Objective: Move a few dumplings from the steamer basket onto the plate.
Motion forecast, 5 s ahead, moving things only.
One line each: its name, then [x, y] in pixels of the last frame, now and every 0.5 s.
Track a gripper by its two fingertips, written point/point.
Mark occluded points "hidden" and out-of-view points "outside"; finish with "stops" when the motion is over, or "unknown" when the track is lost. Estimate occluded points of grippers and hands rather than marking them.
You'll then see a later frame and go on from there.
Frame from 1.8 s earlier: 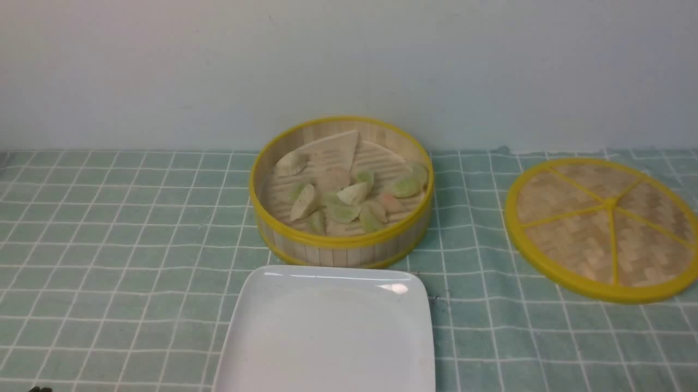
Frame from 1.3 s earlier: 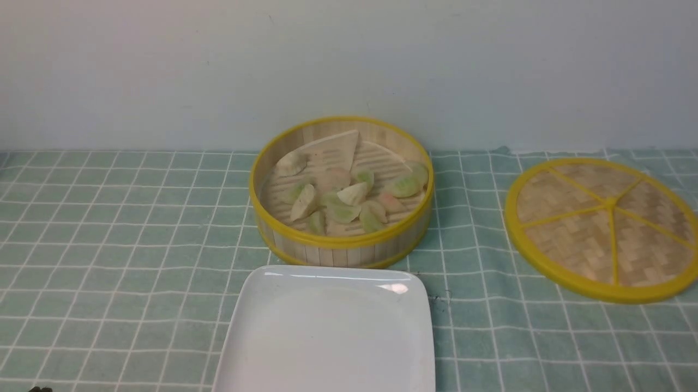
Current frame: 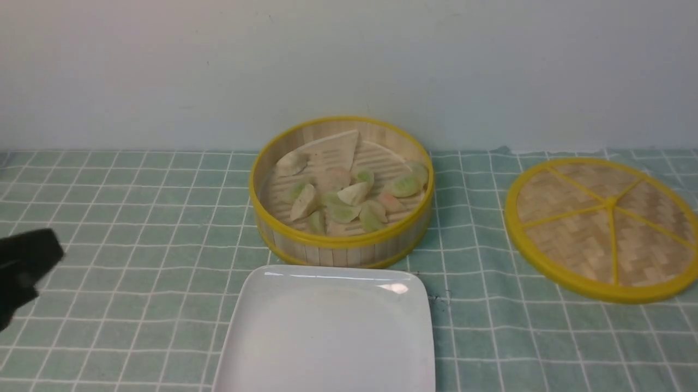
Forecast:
green dumpling: [316, 223] [316, 223] [316, 223] hidden hidden hidden [328, 221] hidden [304, 201] [307, 297] [305, 353]
robot's left gripper: [46, 243]/[46, 243] [222, 201]/[222, 201] [296, 192]/[297, 193] [301, 205]/[326, 217] [311, 225]/[325, 229] [317, 171]/[317, 171] [323, 184]/[324, 184] [321, 213]/[342, 226] [316, 198]/[327, 204] [310, 317]/[322, 325] [288, 320]/[320, 342]
robot's right gripper: outside outside outside outside outside outside outside outside outside outside [674, 295]/[674, 295]

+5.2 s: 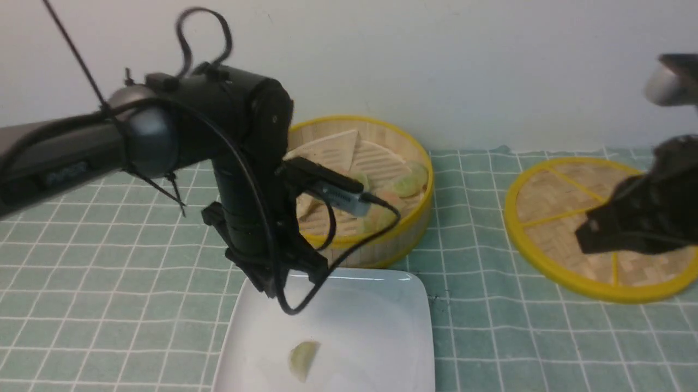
pink dumpling: [389, 203] [389, 203] [390, 202] [393, 201] [387, 198] [374, 194] [375, 197] hidden [363, 139] [363, 269] [359, 358]
robot's left gripper: [269, 289]/[277, 294] [146, 290]/[146, 290] [107, 334]/[107, 334] [86, 340]/[86, 340] [87, 338]/[87, 338] [81, 336]/[81, 336] [80, 336]/[80, 336] [74, 335]/[74, 335] [72, 337]/[72, 337] [70, 342]/[70, 342] [74, 336]/[74, 336]
robot's right gripper: [591, 247]/[591, 247] [431, 175]/[438, 173] [366, 199]/[396, 187] [369, 212]/[401, 202] [372, 221]/[402, 209] [362, 180]/[362, 180] [367, 190]/[376, 186] [360, 203]/[383, 193] [358, 185]/[370, 180] [361, 297]/[375, 289] [336, 336]/[370, 311]

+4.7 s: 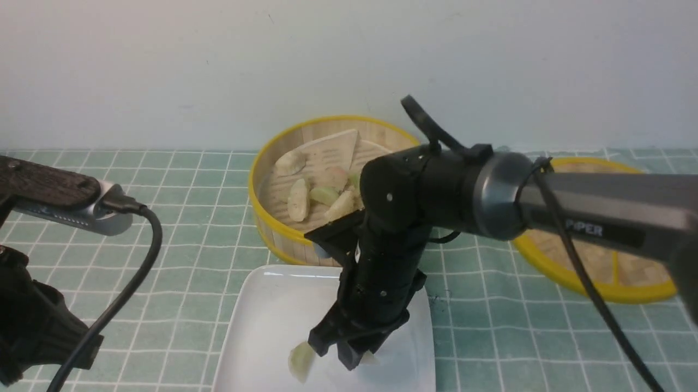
robot's left gripper: [73, 337]/[73, 337] [73, 334]/[73, 334] [65, 285]/[65, 285] [84, 234]/[84, 234] [14, 347]/[14, 347] [9, 360]/[9, 360] outside outside stops
robot's right gripper: [350, 359]/[366, 348] [353, 270]/[377, 253] outside outside outside outside outside outside outside outside outside

